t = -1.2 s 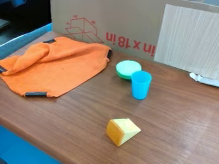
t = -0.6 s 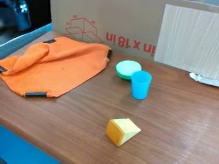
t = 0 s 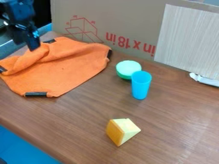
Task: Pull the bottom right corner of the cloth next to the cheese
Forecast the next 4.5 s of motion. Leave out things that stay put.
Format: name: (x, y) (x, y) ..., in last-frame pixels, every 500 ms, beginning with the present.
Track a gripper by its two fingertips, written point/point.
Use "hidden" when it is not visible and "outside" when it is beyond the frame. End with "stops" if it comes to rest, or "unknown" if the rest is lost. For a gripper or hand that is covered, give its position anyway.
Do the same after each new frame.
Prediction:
orange cloth: (55, 66) (55, 66) (55, 66) (55, 66) (55, 66) (55, 68) (55, 74) (57, 79) (61, 84) (64, 88)
black robot gripper: (19, 43)/(35, 50) (35, 60)/(50, 66) (41, 71)/(55, 77) (41, 77)/(55, 84) (43, 83)/(58, 90) (46, 88)/(62, 96) (49, 97)/(66, 103) (59, 103)/(79, 106) (76, 109)/(97, 111) (89, 113)/(112, 114)

